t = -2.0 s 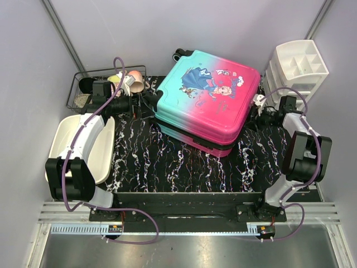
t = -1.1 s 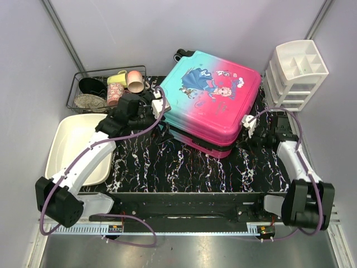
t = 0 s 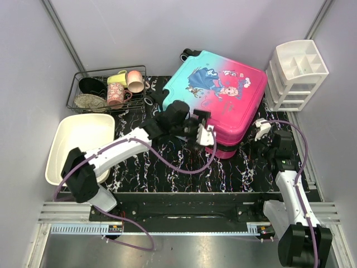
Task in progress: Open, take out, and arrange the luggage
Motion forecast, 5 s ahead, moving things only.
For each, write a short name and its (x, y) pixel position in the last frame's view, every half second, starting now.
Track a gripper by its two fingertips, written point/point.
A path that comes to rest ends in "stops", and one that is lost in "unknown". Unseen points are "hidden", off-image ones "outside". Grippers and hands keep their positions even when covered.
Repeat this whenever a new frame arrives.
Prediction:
robot's left gripper: (210, 119)/(207, 140) (226, 111)/(225, 131) (225, 110)/(228, 130) (165, 93)/(181, 103) (155, 130)/(170, 135) (196, 142)/(205, 151) (208, 143)/(215, 148) (204, 143)/(205, 143) (170, 131)/(171, 131) (159, 126)/(159, 127) (167, 136)/(168, 136)
robot's right gripper: (240, 146)/(240, 146) (242, 147)/(242, 147) (225, 149)/(225, 149) (215, 145)/(215, 145) (201, 137)/(212, 131) (226, 132)/(243, 125) (235, 129)/(254, 123) (230, 132)/(245, 123) (231, 130)/(243, 123) (227, 132)/(241, 122) (205, 114)/(218, 101)

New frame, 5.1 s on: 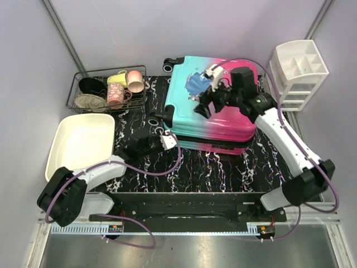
pink and teal suitcase: (211, 104) (211, 104) (211, 104) (213, 106) (216, 108) (218, 109) (219, 109) (212, 111) (204, 111) (202, 105) (200, 99)
robot's left gripper: (171, 139)/(171, 140) (171, 139)/(172, 140) (171, 139)/(171, 140) (166, 137)/(166, 138) (166, 133)/(166, 134) (169, 126)/(169, 127) (171, 120)/(171, 121) (163, 112)/(163, 113) (153, 131)/(154, 132) (167, 140)/(167, 141) (194, 132)/(194, 133)
robot's right gripper: (195, 111)/(206, 98) (158, 116)/(166, 104) (152, 123)/(156, 114) (160, 121)/(160, 121) (167, 128)/(167, 127) (174, 136)/(174, 135) (191, 151)/(191, 150) (215, 170)/(215, 168) (242, 146)/(251, 144) (241, 138)/(253, 140) (240, 112)/(255, 114)

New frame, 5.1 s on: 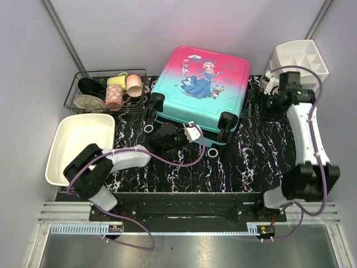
pink and teal suitcase: (200, 97) (201, 97) (203, 97) (205, 99) (208, 101) (211, 102) (212, 101) (211, 101) (210, 101) (205, 104) (210, 105)
robot's left gripper: (194, 133)/(195, 134) (200, 133)/(201, 134) (203, 133)/(204, 134) (179, 130)/(180, 131) (163, 134)/(164, 134) (159, 119)/(159, 119) (161, 107)/(164, 110) (140, 98)/(154, 106) (151, 114)/(165, 124) (153, 116)/(167, 126) (148, 105)/(159, 115)
robot's right gripper: (242, 117)/(258, 119) (221, 133)/(239, 134) (231, 134)/(240, 135) (240, 131)/(249, 133) (249, 132)/(258, 133) (249, 134)/(258, 134) (247, 134)/(256, 133) (244, 126)/(259, 125) (246, 125)/(253, 125) (227, 141)/(234, 140) (206, 155)/(218, 147)

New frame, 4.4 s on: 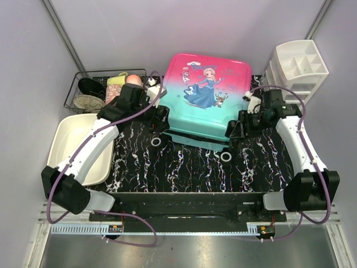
pink and teal suitcase: (205, 103) (209, 105) (214, 107) (217, 107) (216, 112) (215, 117) (217, 112) (218, 112) (218, 112) (219, 112) (222, 110)
robot's left gripper: (155, 117)/(169, 127) (145, 108)/(157, 117) (156, 95)/(164, 107) (157, 88)/(165, 102) (148, 105)/(159, 115) (164, 121)/(172, 127) (162, 94)/(172, 103) (149, 116)/(152, 136) (160, 130)/(162, 148) (171, 135)/(172, 143) (172, 117)/(175, 126)
robot's right gripper: (232, 138)/(238, 138) (206, 158)/(216, 152) (249, 100)/(264, 97) (257, 80)/(270, 83) (256, 90)/(267, 92) (253, 115)/(265, 115) (253, 118)/(267, 122) (254, 115)/(269, 116) (250, 120)/(266, 118) (249, 125)/(265, 121) (251, 136)/(271, 121)

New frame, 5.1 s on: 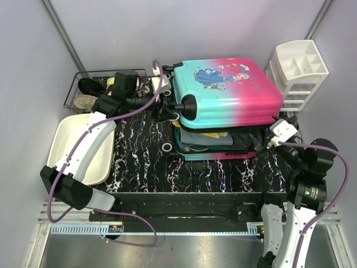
pink and teal suitcase: (223, 109) (224, 107) (223, 102) (221, 91) (220, 82) (221, 78) (218, 77) (210, 78) stops
white plastic tub: (81, 150) (81, 150) (81, 150) (81, 150) (81, 150) (81, 150) (81, 150) (81, 150) (81, 150) (81, 150) (89, 149)
robot's left gripper: (173, 107)/(176, 115) (174, 84)/(178, 89) (172, 80)/(175, 84) (144, 84)/(156, 94) (187, 138)/(187, 156) (193, 155)/(193, 156) (191, 154)/(191, 155) (190, 147)/(187, 157) (148, 111)/(155, 130) (88, 138)/(98, 150) (112, 144)/(118, 157)
robot's right gripper: (252, 133)/(272, 116) (251, 117)/(267, 99) (236, 89)/(245, 78) (247, 39)/(247, 39) (245, 15)/(245, 15) (248, 5)/(248, 5) (248, 1)/outside (249, 11)/outside (250, 35)/(265, 18) (240, 75)/(256, 56) (234, 115)/(247, 100)

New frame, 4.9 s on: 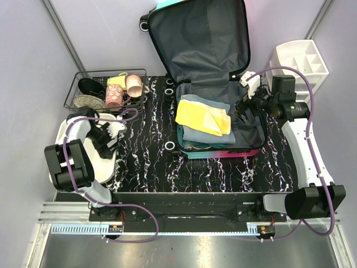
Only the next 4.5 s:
white plastic tub: (84, 149) (119, 148) (122, 147) stops
yellow towel: (203, 117) (203, 117) (203, 117) (203, 117) (203, 117) (202, 116) (200, 117) (198, 115) (176, 126) (144, 171)
robot's left gripper: (105, 145)/(112, 158) (141, 136)/(145, 149) (151, 109)/(160, 119) (171, 112)/(181, 113) (178, 118)/(186, 118) (183, 116)/(183, 116) (177, 114)/(179, 115) (177, 113)/(177, 113) (161, 115)/(161, 116) (135, 154)/(135, 155)
robot's right gripper: (234, 113)/(247, 98) (234, 119)/(247, 106) (230, 124)/(244, 116) (231, 125)/(246, 118) (231, 125)/(247, 119) (232, 125)/(247, 119) (232, 125)/(247, 118) (232, 126)/(248, 118) (232, 128)/(247, 120) (228, 129)/(242, 122)

